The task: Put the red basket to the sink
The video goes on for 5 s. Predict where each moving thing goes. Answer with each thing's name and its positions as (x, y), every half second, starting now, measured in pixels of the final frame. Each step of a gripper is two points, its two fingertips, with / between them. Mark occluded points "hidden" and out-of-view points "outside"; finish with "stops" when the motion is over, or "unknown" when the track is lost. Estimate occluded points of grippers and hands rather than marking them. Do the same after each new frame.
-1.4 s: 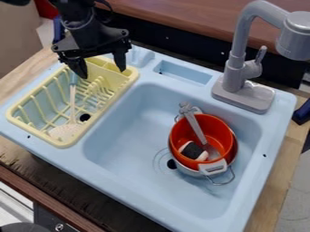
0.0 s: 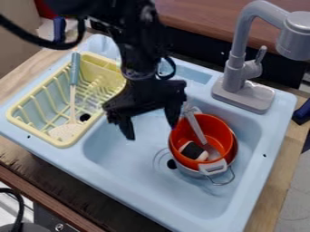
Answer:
red pot: (201, 143) (201, 143) (202, 143) (204, 143) (206, 142) (209, 142) (211, 136) (205, 125) (170, 128) (144, 142) (145, 147)
toy sushi: (193, 152) (193, 152) (194, 151) (196, 150) (199, 150) (203, 149) (207, 142) (202, 130) (165, 134) (140, 149) (141, 154)
gray spoon: (199, 132) (199, 132) (199, 132) (201, 132) (204, 133) (206, 133) (207, 126) (200, 112) (164, 114) (143, 130) (144, 136)
black gripper: (132, 140)/(173, 128) (138, 147)/(179, 134) (147, 151)/(182, 139) (158, 152)/(184, 143) (170, 153)/(186, 146) (177, 153)/(188, 147) (178, 146)/(188, 140) (169, 134)/(179, 129) (131, 137)/(141, 133) (107, 150)/(117, 146) (109, 154)/(119, 150)

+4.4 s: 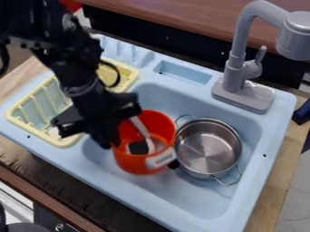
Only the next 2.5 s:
red pot: (144, 141) (145, 146) (144, 151) (142, 153) (140, 155) (139, 156)
toy sushi: (140, 148) (141, 153) (141, 158) (139, 161) (137, 165) (135, 168)
gray spoon: (142, 129) (143, 135) (143, 139) (141, 140) (139, 142) (138, 143)
black gripper: (107, 149)/(117, 145) (109, 153)/(118, 150) (106, 150)/(120, 146) (97, 136)/(121, 132) (89, 122)/(123, 117) (81, 110)/(124, 105)

